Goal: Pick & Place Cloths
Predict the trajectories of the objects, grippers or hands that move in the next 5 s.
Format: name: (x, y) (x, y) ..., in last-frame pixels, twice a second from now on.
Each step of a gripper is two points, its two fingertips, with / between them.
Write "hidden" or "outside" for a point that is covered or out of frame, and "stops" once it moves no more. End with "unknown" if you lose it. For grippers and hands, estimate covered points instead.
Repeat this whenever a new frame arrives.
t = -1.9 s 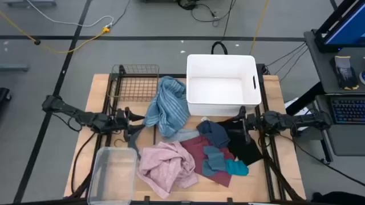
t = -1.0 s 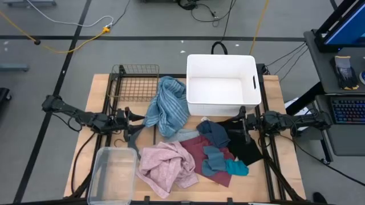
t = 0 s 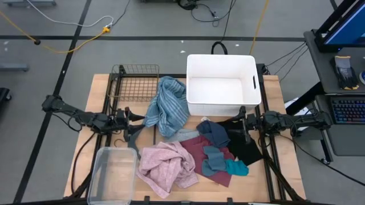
robot's right gripper: (227, 131)/(226, 123) (227, 131)/(226, 122) (227, 131)/(226, 123) (228, 128)/(226, 122) (228, 128)/(226, 121) (228, 128)/(226, 121) (229, 127)/(226, 122) (227, 127)/(225, 123) (223, 132)/(221, 125) (215, 144)/(212, 134) (216, 143)/(215, 134)

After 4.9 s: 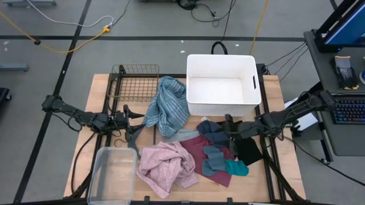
robot's right gripper: (215, 143)/(214, 133) (225, 147)/(224, 138) (226, 148)/(224, 139) (225, 148)/(224, 139) (224, 144)/(223, 135) (224, 144)/(223, 135) (226, 143)/(225, 135) (225, 142)/(224, 137) (225, 141)/(225, 140) (223, 143)/(223, 143) (214, 140)/(214, 140)

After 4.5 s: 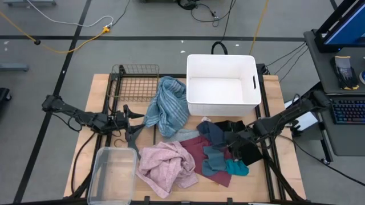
navy blue sock: (213, 133) (213, 132) (212, 132) (212, 131) (213, 132) (204, 131) (192, 131) (192, 131) (191, 130) (189, 125) (187, 121)
robot's left gripper: (145, 116)/(146, 125) (143, 113)/(143, 121) (136, 106)/(134, 113) (136, 106)/(133, 112) (139, 109)/(135, 113) (151, 111)/(147, 119) (173, 120)/(169, 129) (191, 129)/(187, 137) (190, 139)/(184, 147) (191, 135)/(185, 142) (193, 130)/(187, 138)
robot's right gripper: (223, 143)/(223, 143) (214, 140)/(214, 140) (217, 131)/(217, 131) (225, 126)/(225, 126) (227, 127)/(227, 127) (213, 126)/(213, 126) (196, 127)/(196, 127) (195, 127)/(195, 127) (194, 123)/(194, 123) (192, 118)/(192, 118) (181, 108)/(181, 108)

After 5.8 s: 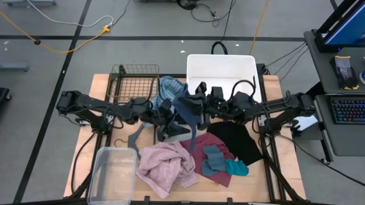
navy blue sock: (187, 114) (186, 110) (187, 109) (187, 114) (181, 113) (162, 103) (141, 86) (128, 69) (134, 71) (135, 71) (139, 77)
robot's left gripper: (194, 124)/(190, 131) (195, 116)/(193, 123) (195, 108)/(194, 114) (194, 115)/(194, 116) (179, 117)/(179, 117) (155, 98)/(155, 98) (135, 71)/(135, 71) (125, 57)/(125, 57) (130, 58)/(130, 58) (130, 54)/(130, 54) (139, 70)/(139, 70)
robot's right gripper: (180, 97)/(180, 97) (182, 101)/(182, 101) (183, 108)/(183, 108) (183, 110)/(184, 109) (194, 106)/(194, 103) (197, 105)/(198, 102) (197, 105)/(198, 102) (196, 106)/(197, 103) stops

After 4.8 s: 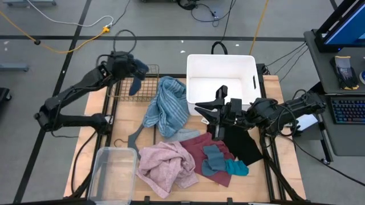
navy blue sock: (138, 74) (142, 84) (144, 88) stops
robot's left gripper: (138, 63)/(138, 63) (144, 76)/(144, 76) (146, 81)/(146, 81) (144, 81)/(149, 82) (141, 78)/(143, 79) (136, 88)/(136, 88) (134, 95)/(134, 95) stops
robot's right gripper: (195, 107)/(196, 104) (195, 107)/(196, 104) (195, 107)/(196, 104) (195, 107)/(196, 104) (192, 115)/(192, 112) (192, 124)/(192, 121) (201, 142)/(201, 139) (212, 146)/(211, 143) (214, 158)/(211, 150) (215, 161)/(211, 150) (217, 163)/(213, 152)

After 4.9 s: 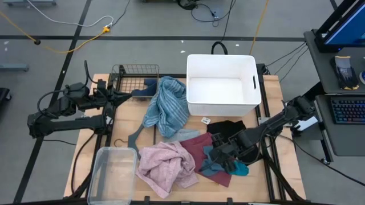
gray-blue sock: (213, 161) (213, 161) (213, 161) (213, 161) (210, 161) (210, 142) (209, 125) (207, 123) (196, 117) stops
robot's left gripper: (133, 95)/(133, 95) (133, 95)/(133, 95) (133, 95)/(133, 96) (133, 95)/(133, 96) (133, 95)/(133, 96) (145, 101)/(145, 102) (158, 106)/(157, 108) (175, 115)/(170, 120) (185, 121)/(179, 127) (190, 120)/(185, 127) (191, 119)/(185, 125)
robot's right gripper: (217, 163)/(213, 152) (217, 161)/(214, 150) (218, 159)/(216, 151) (217, 156)/(216, 154) (212, 152)/(212, 151) (207, 130)/(207, 130) (208, 121)/(208, 121) (210, 117)/(209, 117) (195, 112)/(195, 112) stops

